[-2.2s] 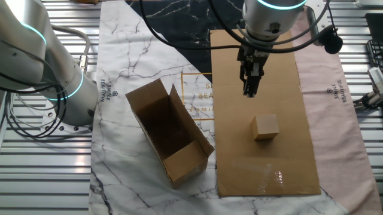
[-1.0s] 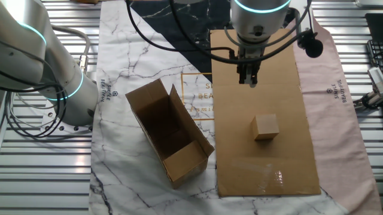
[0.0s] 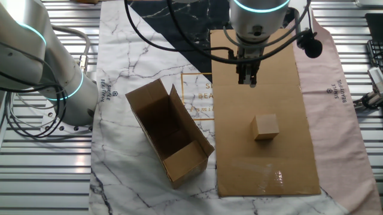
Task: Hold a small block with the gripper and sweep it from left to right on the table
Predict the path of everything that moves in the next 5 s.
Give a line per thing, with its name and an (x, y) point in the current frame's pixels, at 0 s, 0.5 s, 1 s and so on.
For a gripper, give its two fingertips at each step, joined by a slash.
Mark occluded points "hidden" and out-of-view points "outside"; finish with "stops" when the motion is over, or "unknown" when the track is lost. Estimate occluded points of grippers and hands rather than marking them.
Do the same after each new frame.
gripper: (244, 79)/(244, 79) (244, 80)/(244, 80) (262, 100)/(262, 100) (286, 106)/(286, 106) (280, 111)/(280, 111) (271, 116)/(271, 116) (269, 120)/(269, 120) (269, 122)/(269, 122) (269, 123)/(269, 123) (269, 123)/(269, 123) (268, 119)/(270, 127)

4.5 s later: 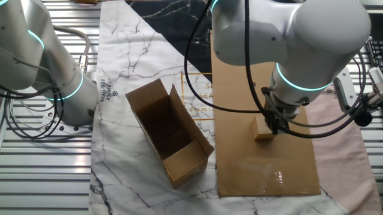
gripper: (269, 123)/(269, 123) (268, 119)/(270, 127) (267, 115)/(271, 131) (267, 113)/(272, 132) (267, 112)/(272, 134) (267, 111)/(272, 136) stops

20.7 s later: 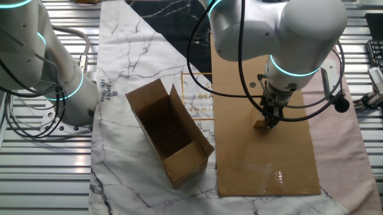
small wooden block: (263, 115) (263, 113) (262, 113) (262, 112) (262, 111) (262, 111) (262, 109) (262, 108) stops
gripper: (267, 105)/(268, 122) (266, 105)/(268, 121) (266, 104)/(267, 120) (266, 103)/(267, 119) (266, 102)/(267, 118) (266, 101)/(267, 117) (266, 100)/(267, 116) (266, 99)/(267, 115) (266, 98)/(267, 114) stops

